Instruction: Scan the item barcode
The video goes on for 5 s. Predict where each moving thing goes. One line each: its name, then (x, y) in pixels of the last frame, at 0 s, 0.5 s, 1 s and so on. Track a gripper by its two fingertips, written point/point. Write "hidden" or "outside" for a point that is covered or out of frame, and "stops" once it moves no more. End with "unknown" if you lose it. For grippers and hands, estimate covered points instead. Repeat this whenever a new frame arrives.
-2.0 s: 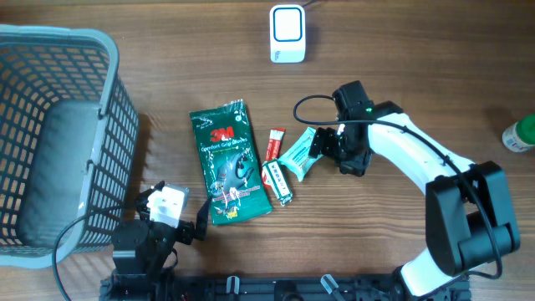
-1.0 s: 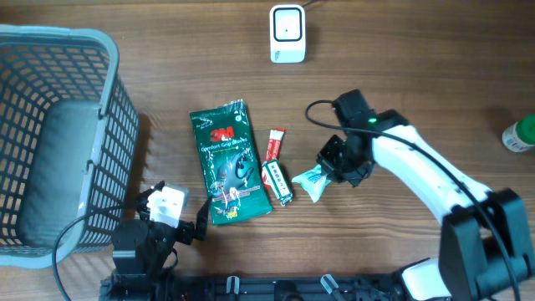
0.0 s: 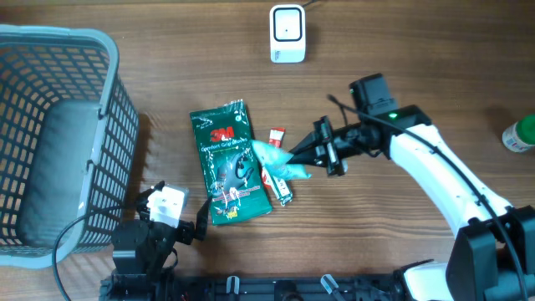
teal wipes packet: (280, 161) (299, 165) (307, 158) (308, 142) (293, 89) (278, 51) (270, 44) (323, 61) (414, 88) (487, 110) hidden
robot's right gripper: (287, 158)/(287, 159) (308, 166)/(308, 166) (317, 164)/(317, 165) (317, 148)/(317, 148) (301, 87)/(301, 88) (287, 42)/(287, 42) (275, 41)/(275, 42) (388, 41)/(388, 41) (499, 92)/(501, 107) (470, 18)/(465, 60) (339, 46)/(361, 75)

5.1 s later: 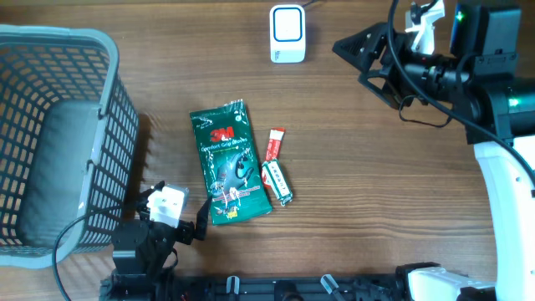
small green and white pack: (278, 182) (278, 182) (278, 182) (278, 182) (279, 181) (285, 175) (293, 167) (295, 166) (295, 165) (295, 165) (291, 163)
robot's right gripper: (337, 48)/(360, 76) (283, 108)/(321, 121) (250, 165)/(281, 160) (269, 193)/(300, 187) (276, 190)/(280, 191) (284, 162)/(297, 192) (273, 113)/(292, 148) (288, 147)/(322, 136) (281, 164)/(302, 149) (284, 170)/(301, 157) (291, 166)/(294, 164)

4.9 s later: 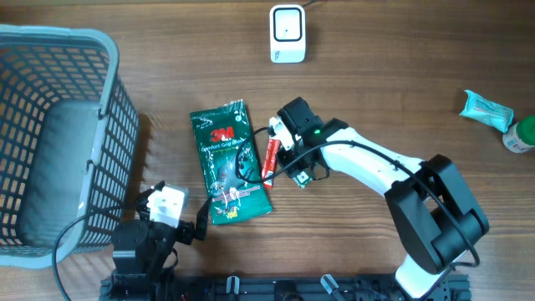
small green and white pack: (293, 166) (280, 160) (270, 162) (273, 154) (276, 145) (278, 140) hidden (275, 17) hidden hidden hidden
robot's right gripper: (287, 163)/(289, 161) (268, 159)/(270, 159) (255, 150)/(255, 150) (255, 147)/(255, 148) (253, 144)/(254, 144) (303, 88)/(306, 87) (290, 16)/(294, 14) (272, 9)/(274, 7) (280, 19)/(281, 16) (476, 58)/(480, 57) (483, 71)/(526, 79)

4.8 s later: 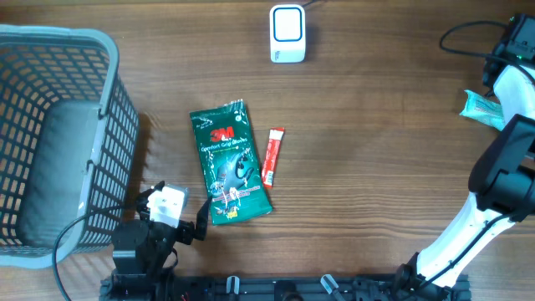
red stick sachet: (272, 156) (272, 156) (272, 156) (272, 156) (279, 160) (304, 165) (329, 164) (319, 142) (340, 58) hidden hidden
robot's right gripper: (513, 69)/(526, 71) (389, 53)/(419, 72) (261, 151)/(293, 152) (265, 152)/(286, 153) (272, 155)/(273, 155) (331, 160)/(332, 160) (337, 159)/(337, 159) (329, 138)/(329, 138) (355, 59)/(355, 59) outside outside

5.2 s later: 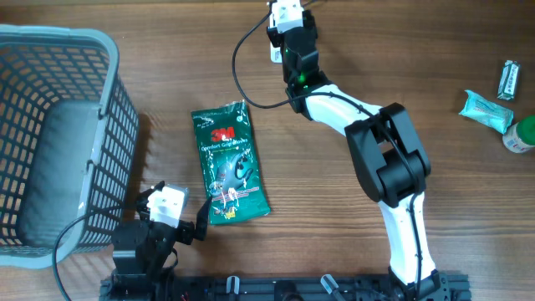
red stick sachet: hidden hidden (287, 4) hidden (469, 40) (484, 66) (487, 71) stops
robot's right gripper: outside outside outside outside (507, 49)/(509, 49) outside (352, 4)/(389, 6) (269, 76)/(300, 65) (254, 120)/(293, 118) (235, 150)/(266, 150) (228, 154)/(261, 152)

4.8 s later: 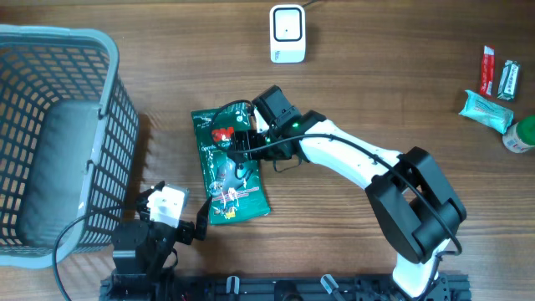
green 3M gloves package: (230, 163) (230, 163) (230, 163) (230, 163) (230, 163) (230, 163) (230, 163) (230, 163) (230, 163) (230, 163) (214, 179)
robot's right gripper: (229, 154)/(262, 152) (235, 153)/(269, 153) (248, 156)/(284, 157) (249, 157)/(284, 157) (249, 158)/(285, 158) (249, 158)/(285, 158) (243, 150)/(279, 150) (244, 143)/(280, 144) (244, 138)/(279, 140) (227, 133)/(259, 136) (230, 162)/(235, 163)

